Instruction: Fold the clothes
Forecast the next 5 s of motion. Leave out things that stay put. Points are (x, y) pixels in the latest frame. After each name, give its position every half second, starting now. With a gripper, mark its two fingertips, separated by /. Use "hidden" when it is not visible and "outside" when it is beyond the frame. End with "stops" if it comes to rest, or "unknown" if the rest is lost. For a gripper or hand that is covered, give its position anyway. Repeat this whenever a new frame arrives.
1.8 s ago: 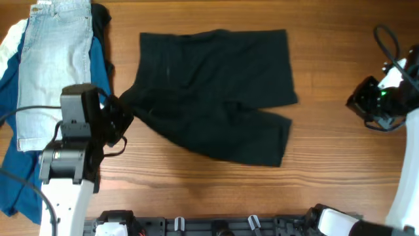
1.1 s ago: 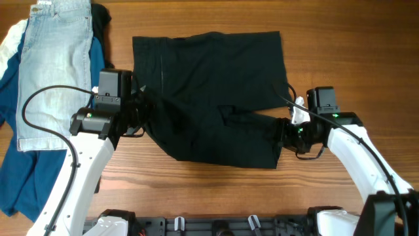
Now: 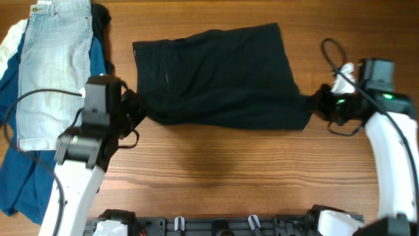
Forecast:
black shorts: (219, 81) (214, 94) (208, 108) (208, 110) (210, 104) (214, 90) (215, 83) (213, 82) (210, 81) (219, 81) (228, 82)
robot's left gripper: (142, 104)/(142, 104) (128, 117)/(128, 117) (134, 110)/(134, 110) (134, 109)/(135, 109) (135, 109)/(135, 109) (122, 90)/(122, 90) (135, 59)/(135, 59) (123, 66)/(141, 46) (134, 92)/(161, 78) (142, 95)/(169, 83) (137, 91)/(162, 82)
robot's right gripper: (300, 110)/(300, 110) (337, 84)/(337, 84) (270, 114)/(291, 112) (260, 134)/(281, 134) (265, 134)/(265, 134) (293, 50)/(293, 50) (274, 38)/(274, 38) (248, 37)/(270, 34) (240, 71)/(266, 67) (254, 85)/(279, 86) (275, 73)/(301, 77)

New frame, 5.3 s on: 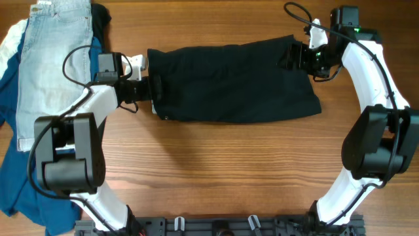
black shorts: (232, 83) (229, 85) (195, 83) (205, 84) (214, 84) (222, 87) (223, 87) (222, 89) (222, 90) (219, 77) (306, 47)
robot's left gripper: (147, 91)/(170, 87) (162, 96)/(162, 95) (127, 75)/(127, 75) (128, 66)/(128, 66) (203, 54)/(203, 54) (227, 67)/(236, 66) (206, 84)/(236, 83) (205, 102)/(233, 105) (170, 57)/(202, 54) (121, 55)/(151, 43) (122, 58)/(152, 46)
robot's right gripper: (278, 68)/(303, 72) (274, 67)/(292, 69) (259, 79)/(260, 79) (243, 88)/(243, 88) (243, 88)/(243, 88) (289, 36)/(289, 36) (289, 53)/(295, 56) (283, 62)/(291, 65) (242, 90)/(262, 91) (239, 86)/(239, 86) (335, 57)/(335, 58)

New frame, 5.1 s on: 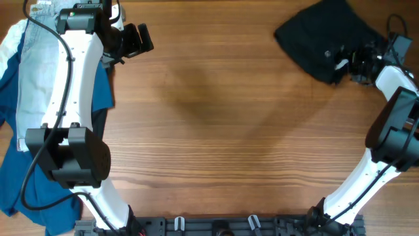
black shorts: (328, 40) (319, 32) (316, 30) stops
robot's left gripper: (122, 57)/(152, 46) (122, 56)/(152, 44) (122, 55)/(152, 44) (122, 55)/(152, 43) (122, 55)/(152, 43) (87, 1)/outside (82, 88)/(120, 87) (106, 121)/(141, 122) (109, 124)/(143, 126) stops
robot's right gripper: (346, 57)/(345, 58) (326, 41)/(324, 56) (298, 49)/(316, 67) (317, 29)/(351, 29) stops

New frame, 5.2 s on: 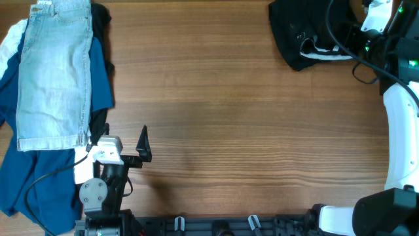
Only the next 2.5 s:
robot's right gripper: (319, 30)/(353, 30) (306, 87)/(349, 80) (280, 126)/(315, 115) stops

